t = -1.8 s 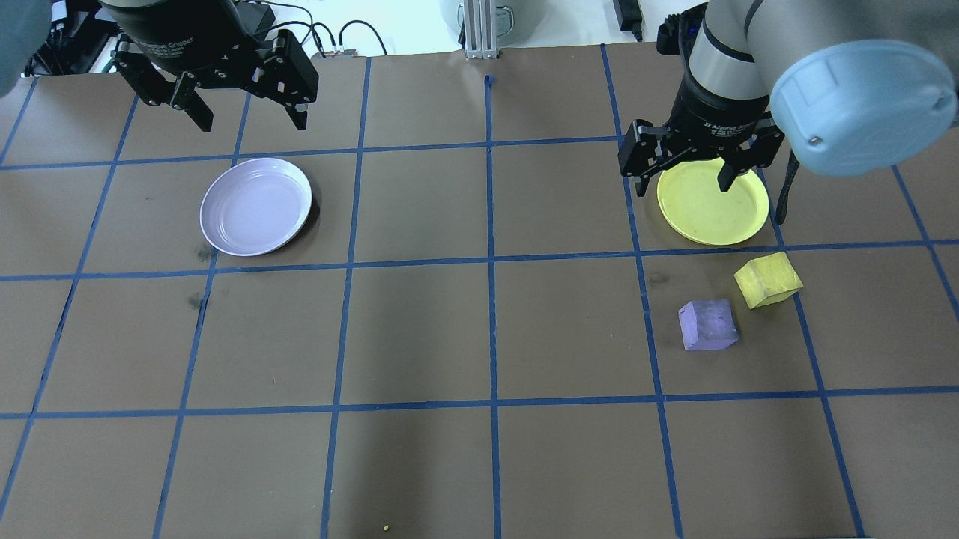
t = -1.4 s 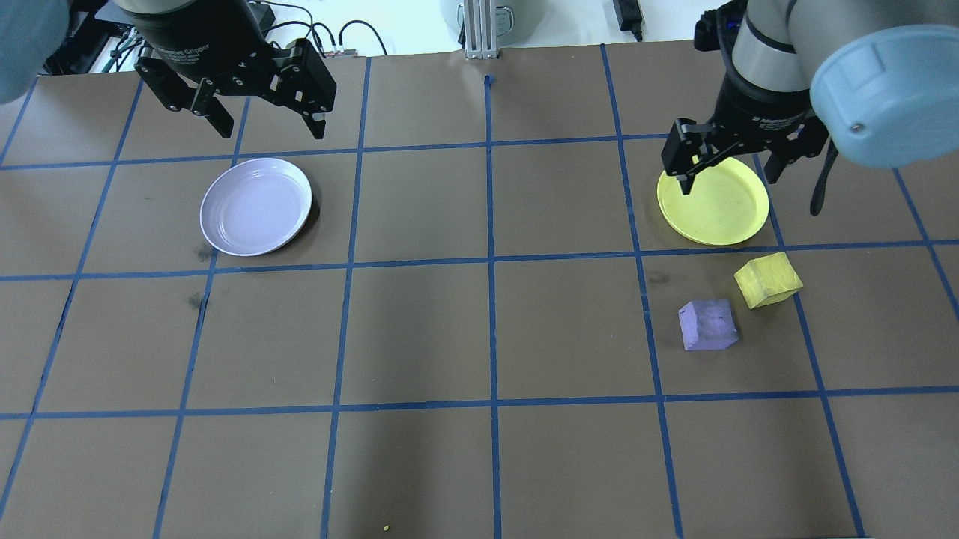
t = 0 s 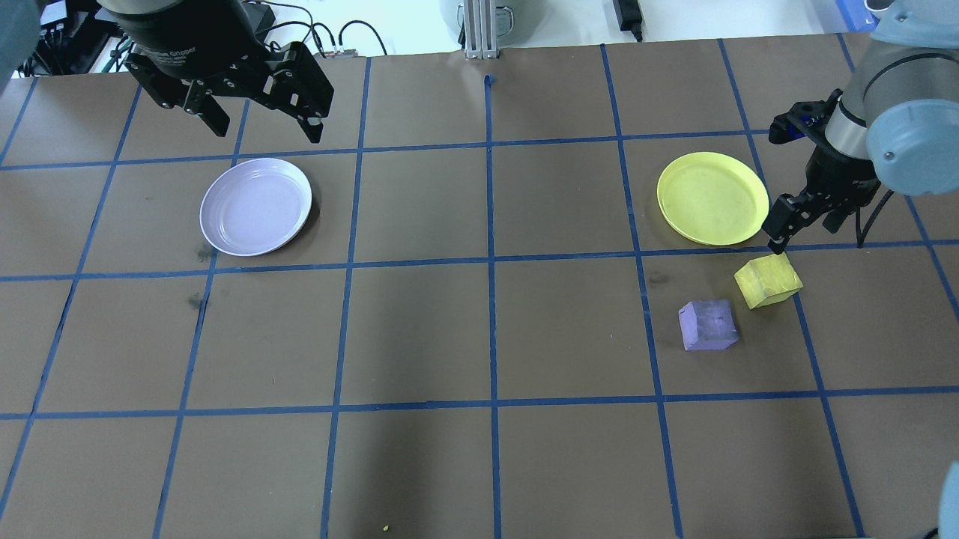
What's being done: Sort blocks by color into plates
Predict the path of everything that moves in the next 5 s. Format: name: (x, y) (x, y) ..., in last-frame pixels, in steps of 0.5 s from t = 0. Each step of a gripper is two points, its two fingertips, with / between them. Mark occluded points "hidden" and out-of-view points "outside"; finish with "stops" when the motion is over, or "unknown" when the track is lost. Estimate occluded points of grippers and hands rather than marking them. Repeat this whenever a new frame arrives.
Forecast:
yellow block: (769, 280) (769, 280) (769, 280) (772, 279) (782, 251) (759, 201) (734, 179) (709, 179) stops
robot's right gripper: (778, 249)/(829, 229) (765, 266)/(816, 252) (754, 281)/(802, 269) (770, 284)/(770, 284) (783, 260)/(783, 260) (757, 202)/(757, 202) (720, 180)/(746, 174) (702, 174)/(752, 164) (710, 191)/(768, 185) (701, 266)/(762, 268) (690, 313)/(748, 315)

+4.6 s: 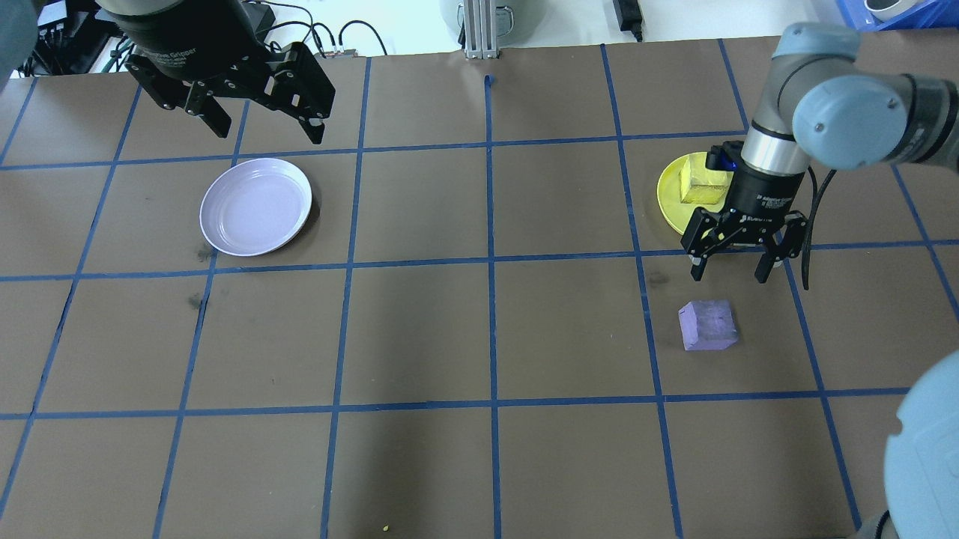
purple block: (707, 325) (707, 325) (707, 323) (706, 312) (669, 281) (582, 270) (459, 287) (426, 297) (412, 304) stops
robot's left gripper: (229, 129)/(316, 135) (229, 129)/(316, 135) (229, 129)/(316, 135) (225, 129)/(313, 134) (218, 129)/(307, 134) (215, 128)/(304, 134) (210, 130)/(300, 137) (210, 130)/(299, 137) (210, 131)/(299, 138) (219, 143)/(306, 150) (260, 180)/(338, 193)
robot's right gripper: (699, 275)/(760, 277) (690, 314)/(747, 316) (708, 323)/(708, 323) (705, 308)/(705, 308) (668, 270)/(668, 270) (546, 266)/(546, 266) (452, 280)/(456, 282) (396, 286)/(450, 305) (399, 261)/(455, 282) (484, 202)/(545, 225) (606, 176)/(677, 177)

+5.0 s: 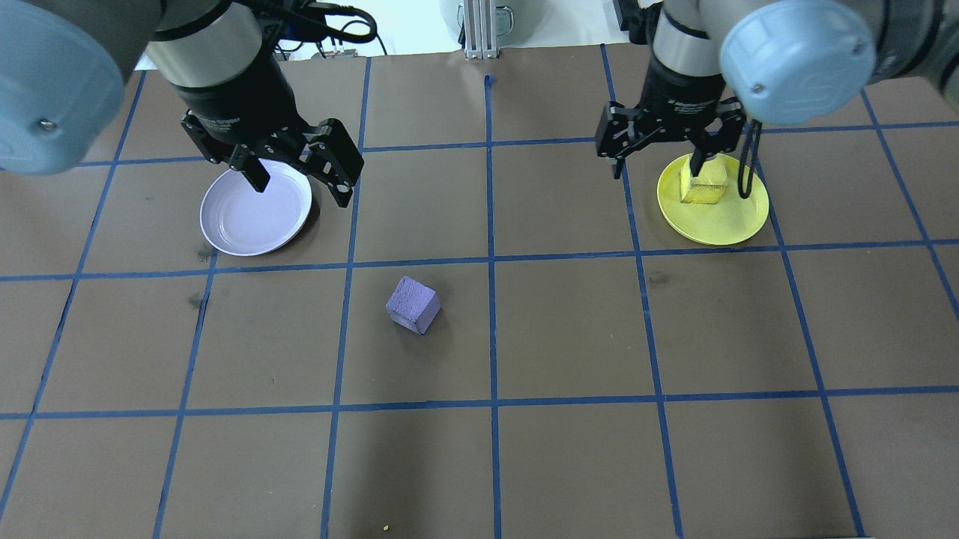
purple block: (412, 304) (412, 304) (412, 304) (412, 304) (412, 304) (412, 304) (411, 304) (403, 303) (385, 296) (302, 242) (246, 193)
robot's left gripper: (265, 184)/(342, 197) (313, 215)/(379, 232) (344, 243)/(402, 261) (393, 260)/(443, 282) (399, 273)/(445, 298) (396, 284)/(442, 309) (395, 296)/(436, 319) (409, 312)/(418, 317) (381, 304)/(389, 308) (295, 242)/(304, 245) (237, 196)/(247, 196)
robot's right gripper: (615, 174)/(687, 173) (695, 162)/(775, 151) (696, 162)/(776, 150) (685, 164)/(765, 155) stops

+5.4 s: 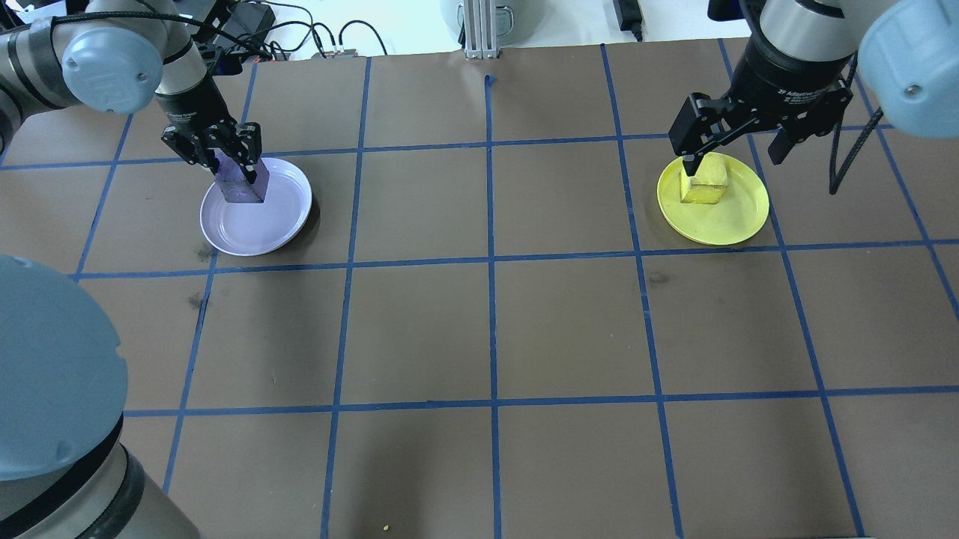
purple block: (241, 177) (247, 183) (252, 197) (255, 205) stops
robot's left gripper: (234, 180)/(244, 180) (239, 188)/(255, 188) (224, 190)/(271, 189) (220, 186)/(268, 185) (206, 175)/(260, 172) (214, 143)/(283, 138) (203, 134)/(278, 129) (203, 135)/(278, 130) (202, 154)/(278, 148) stops

